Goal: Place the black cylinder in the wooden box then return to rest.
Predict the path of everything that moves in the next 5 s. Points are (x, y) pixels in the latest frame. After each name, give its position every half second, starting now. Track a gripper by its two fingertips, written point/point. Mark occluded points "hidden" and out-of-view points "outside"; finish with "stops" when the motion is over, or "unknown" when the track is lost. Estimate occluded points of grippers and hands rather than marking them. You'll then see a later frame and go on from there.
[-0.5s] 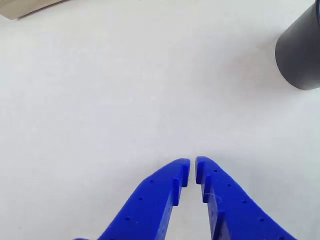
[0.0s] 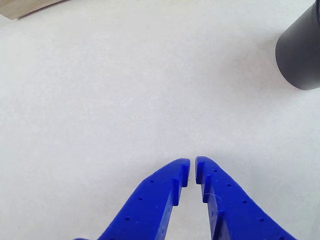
black cylinder: (310, 47) (247, 58) (184, 70) (134, 87) (136, 131) (139, 175) (143, 178) (149, 171) (154, 164) stops
blue gripper: (187, 160)/(199, 158) (148, 159)/(199, 158) (108, 157)/(199, 158) (77, 156)/(199, 158) (80, 156)/(199, 158) (83, 156)/(199, 158) (89, 155)/(199, 158) (97, 155)/(199, 158) (104, 155)/(199, 158) stops

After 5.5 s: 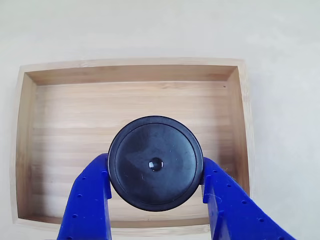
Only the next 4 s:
black cylinder: (155, 163) (155, 163) (155, 163) (150, 163) (133, 165) (138, 166) (151, 121) (150, 61) hidden
blue gripper: (106, 155)/(199, 158) (106, 155)/(199, 158) (106, 155)/(199, 158) (100, 155)/(199, 158) (82, 156)/(199, 158) (84, 156)/(199, 158) (94, 155)/(199, 158) (148, 158)/(199, 158) (185, 160)/(199, 158)

